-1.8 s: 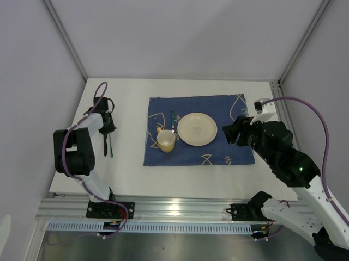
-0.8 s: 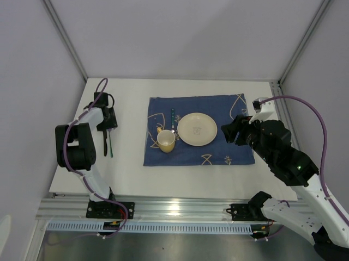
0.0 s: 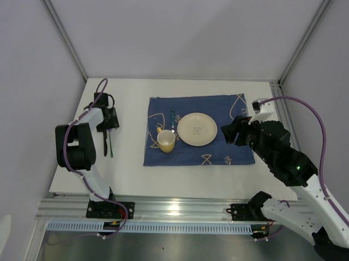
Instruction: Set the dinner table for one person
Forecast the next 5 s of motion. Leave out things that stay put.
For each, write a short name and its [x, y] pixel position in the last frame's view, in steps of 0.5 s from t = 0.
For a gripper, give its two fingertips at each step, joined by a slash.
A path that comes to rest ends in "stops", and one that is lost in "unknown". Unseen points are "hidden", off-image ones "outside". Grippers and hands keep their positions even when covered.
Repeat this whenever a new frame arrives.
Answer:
robot's left gripper: [105, 131]/[116, 128] [107, 132]/[116, 129] [101, 116]/[117, 111] [104, 121]/[112, 119] [107, 127]/[115, 125] [100, 119]/[116, 113] [89, 130]/[97, 126] [90, 149]/[90, 149] [94, 147]/[94, 147] [100, 143]/[100, 143] [109, 145]/[109, 145]
robot's right gripper: [222, 127]/[234, 126] [222, 129]/[234, 127] [220, 129]/[232, 128] [220, 130]/[233, 129] [219, 128]/[232, 126] [204, 126]/[216, 123] [190, 130]/[200, 126] [199, 127]/[210, 123] [203, 130]/[214, 126] [205, 130]/[216, 125] [208, 131]/[219, 126]

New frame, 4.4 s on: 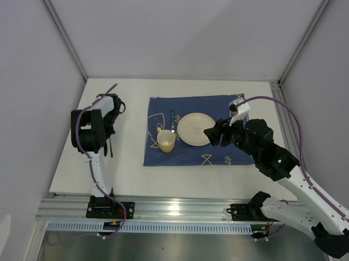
robot's left gripper: [100, 144]/[100, 144] [109, 144]/[109, 144] [115, 146]/[115, 146] [123, 140]/[123, 140] [113, 141]/[113, 141] [98, 153]/[98, 153] [95, 144]/[95, 144] [97, 140]/[97, 140] [103, 142]/[103, 142] [105, 143]/[105, 143] [100, 143]/[100, 143]
robot's right gripper: [205, 130]/[216, 125] [208, 131]/[219, 126] [208, 131]/[219, 127] [207, 133]/[218, 128] [202, 135]/[212, 130] [202, 135]/[212, 129] [202, 134]/[212, 129] [204, 132]/[214, 127] [206, 131]/[217, 127] [210, 131]/[221, 127] [215, 133]/[226, 130]

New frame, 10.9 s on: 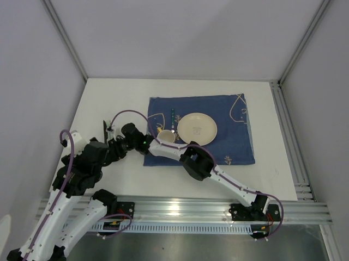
iridescent metal fork: [113, 139] [114, 136] [115, 133] [115, 132] [115, 131] [115, 131] [115, 131] [115, 131] [119, 131] [123, 132] [124, 135]
robot's right gripper: [106, 163]/[109, 161] [109, 160]/[111, 157] [118, 149]/[120, 147] [124, 145]/[126, 143] [122, 147]/[127, 141] [123, 141]/[127, 136] [122, 143]/[126, 138] [122, 143]/[124, 141] [128, 139]/[128, 138] [140, 139]/[141, 138] [143, 138]/[147, 134]

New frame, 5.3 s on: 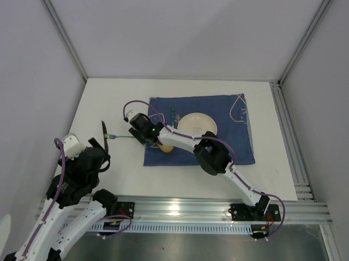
robot's right gripper: [142, 139]/[147, 133] [133, 140]/[137, 135] [128, 141]/[132, 137] [127, 141]/[130, 137] [130, 148]/[133, 142] [135, 138]/[137, 130] [134, 134]/[136, 126] [134, 133]/[135, 127] [134, 137]/[135, 131] [134, 134]/[134, 134] [135, 134]/[135, 134]

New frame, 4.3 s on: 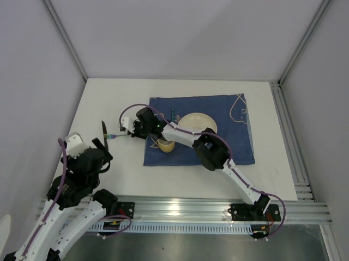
iridescent metal fork: [124, 135] [124, 132] [124, 132] [124, 132] hidden hidden [124, 132] [124, 131] [123, 130] [123, 128] [122, 126]
robot's left gripper: [84, 159]/[103, 148] [84, 159]/[103, 148] [84, 158]/[103, 147] [86, 150]/[106, 140] [121, 122]/[140, 129] [117, 124]/[133, 129] [124, 133]/[136, 136] [125, 130]/[135, 132] [125, 130]/[135, 132] [123, 128]/[132, 130] [121, 125]/[135, 127]
robot's right gripper: [134, 135]/[134, 134] [135, 135]/[135, 135] [135, 133]/[135, 133] [135, 112]/[136, 109] [159, 104]/[161, 102] [171, 106]/[174, 102] [172, 109]/[175, 105] [166, 130]/[168, 125] [176, 131]/[178, 127] [178, 134]/[180, 129] [178, 135]/[180, 130]

